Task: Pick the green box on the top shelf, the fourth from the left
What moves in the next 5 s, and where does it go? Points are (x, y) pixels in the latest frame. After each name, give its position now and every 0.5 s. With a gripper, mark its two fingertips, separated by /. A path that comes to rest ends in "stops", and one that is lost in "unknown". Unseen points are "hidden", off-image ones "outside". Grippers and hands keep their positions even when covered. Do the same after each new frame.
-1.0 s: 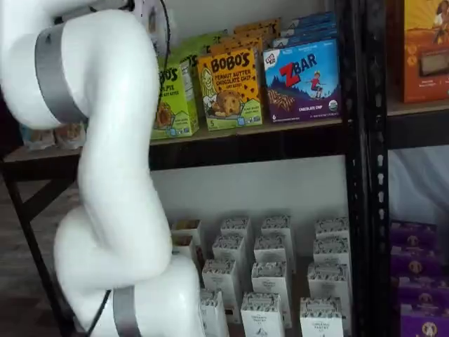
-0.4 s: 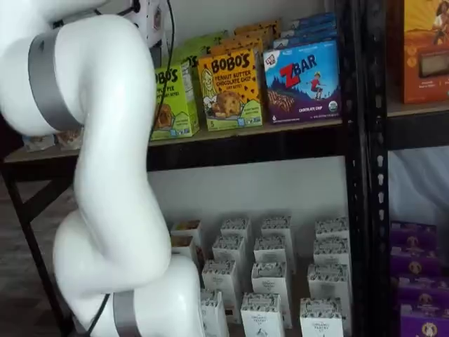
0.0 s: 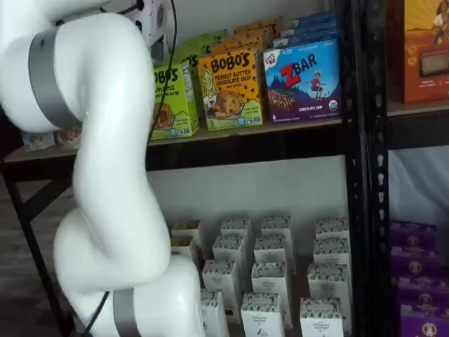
white gripper with black fingers: (144, 76)/(160, 68) (151, 71)/(166, 65) (157, 74)/(172, 67) (163, 77)/(177, 70) (166, 82)/(180, 75) (167, 88)/(179, 82) (167, 90)/(178, 84) (167, 92)/(176, 86) (167, 91)/(174, 86) stops

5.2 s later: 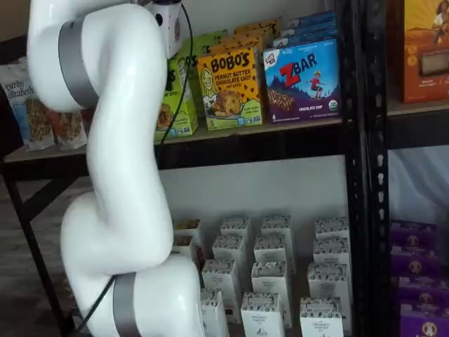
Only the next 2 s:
green Bobo's apple pie box: (167, 99) (163, 97) (160, 97) stops

